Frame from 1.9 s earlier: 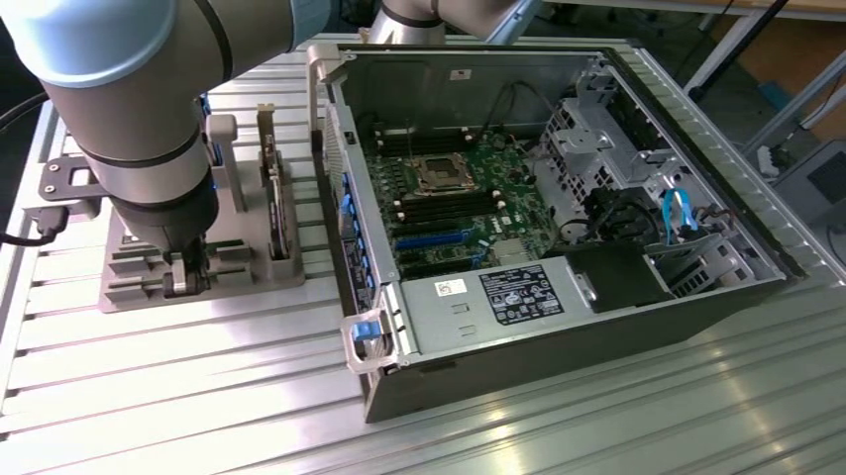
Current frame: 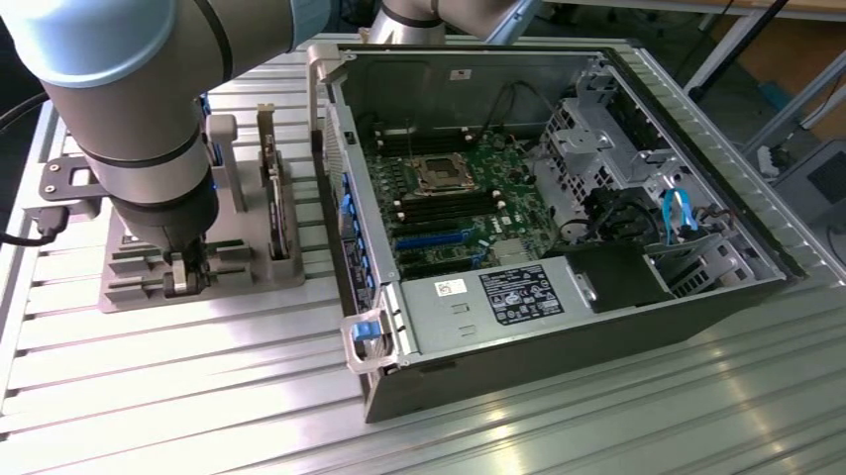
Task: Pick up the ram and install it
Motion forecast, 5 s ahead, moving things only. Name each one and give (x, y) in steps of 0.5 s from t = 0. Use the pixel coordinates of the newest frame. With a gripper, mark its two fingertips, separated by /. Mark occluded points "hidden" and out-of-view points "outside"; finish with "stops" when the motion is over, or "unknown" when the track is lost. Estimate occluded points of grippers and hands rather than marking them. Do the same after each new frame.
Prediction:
green RAM stick: (180, 281) (180, 281) (180, 281) (180, 281) (180, 281) (179, 281) (178, 278) (175, 273) (172, 265) (169, 257) (163, 251)
gripper: (169, 286)/(169, 296) (169, 285)/(169, 295) (169, 285)/(169, 295) (169, 285)/(169, 295) (169, 290)/(169, 291) (169, 290)/(169, 291) (168, 288)/(168, 289) (165, 282)/(165, 284) (161, 275)/(160, 276) (156, 267)/(156, 268) (152, 259)/(152, 260)

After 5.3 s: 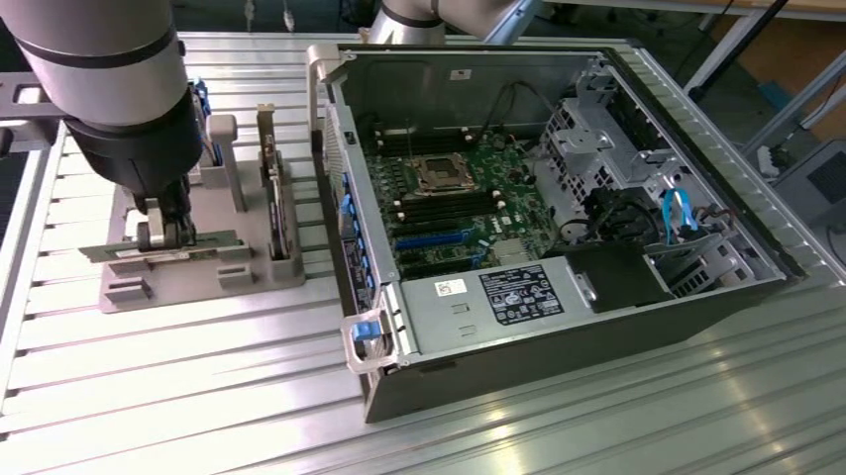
green RAM stick: (160, 247) (154, 236) (147, 224) (139, 211) (131, 197) (123, 183) (118, 174) (114, 164) (116, 158) (128, 157) (141, 156)
gripper: (149, 254)/(149, 255) (143, 244)/(143, 246) (136, 233)/(136, 234) (128, 220)/(128, 222) (122, 209)/(122, 211) (113, 193)/(113, 195) (107, 182)/(106, 184) (100, 171)/(100, 173) (99, 168)/(98, 169) (104, 167)/(103, 169) (128, 166)/(128, 168)

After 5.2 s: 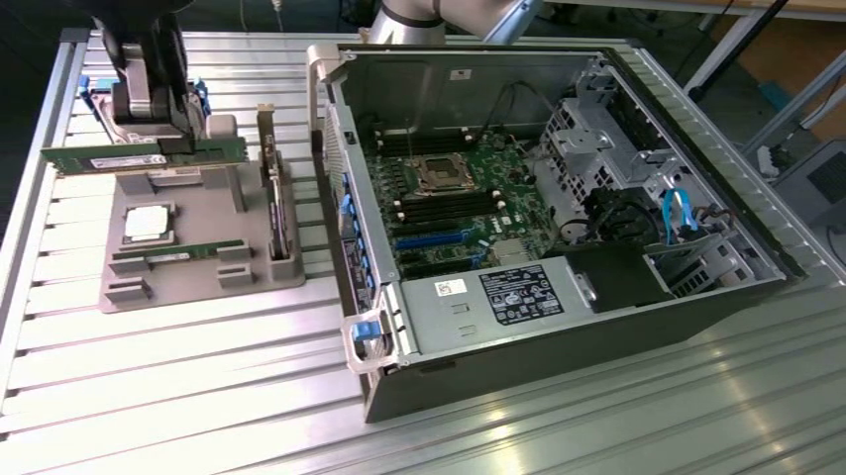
green RAM stick: (145, 156) (183, 154) (219, 152) (252, 150) (298, 147) (344, 144) (386, 142) (426, 141) (462, 139) (487, 137) (509, 136)
gripper: (138, 166)/(138, 167) (171, 164)/(171, 165) (210, 161)/(210, 163) (242, 159)/(242, 161) (292, 156)/(293, 157) (328, 153)/(328, 155) (378, 150)/(378, 152) (419, 147)/(420, 149) (454, 145)/(455, 147) (488, 143)/(488, 145) (499, 143)/(500, 144)

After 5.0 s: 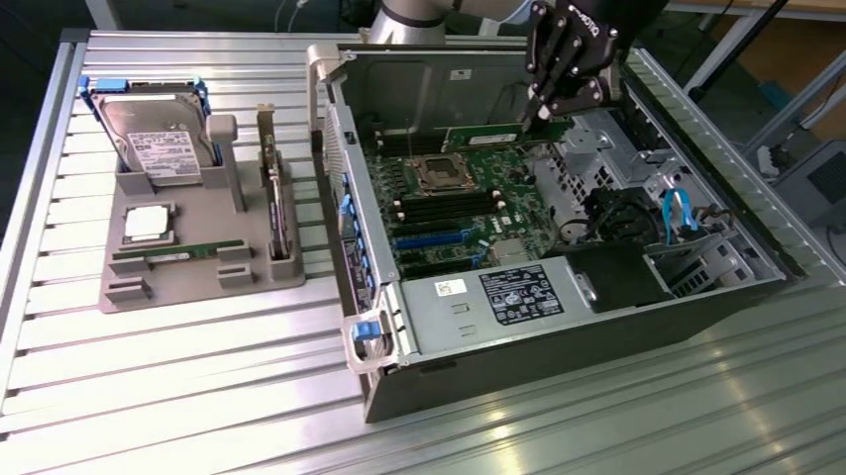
green RAM stick: (509, 136) (508, 139) (502, 146) (498, 153) (497, 156) (494, 155) (491, 152) (488, 147) (485, 142) (481, 135) (478, 131)
gripper: (499, 143)/(500, 144) (498, 145)/(498, 147) (494, 154)/(495, 155) (491, 161)/(492, 163) (489, 164)/(490, 165) (488, 164)/(488, 165) (483, 160)/(483, 161) (482, 159)/(483, 161) (477, 150)/(478, 151) (472, 140)/(473, 141) (471, 137)/(472, 138)

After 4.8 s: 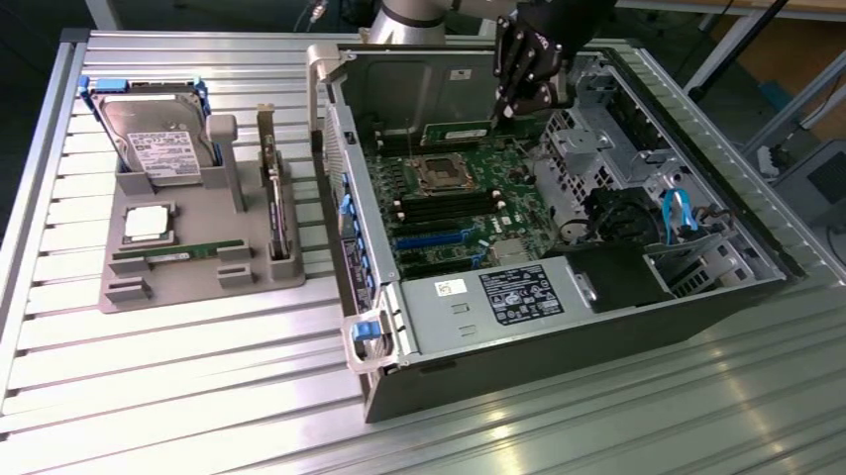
green RAM stick: (478, 131) (478, 131) (478, 132) (477, 133) (474, 141) (471, 149) (468, 157) (466, 164) (463, 170) (461, 175) (459, 181)
gripper: (471, 137)/(472, 138) (471, 137)/(472, 138) (471, 137)/(472, 138) (471, 139)/(471, 140) (467, 149)/(467, 150) (463, 158)/(464, 159) (461, 165)/(461, 166) (459, 171)/(459, 172) (457, 176)/(457, 177) (455, 182)/(455, 183) (452, 188)/(453, 189)

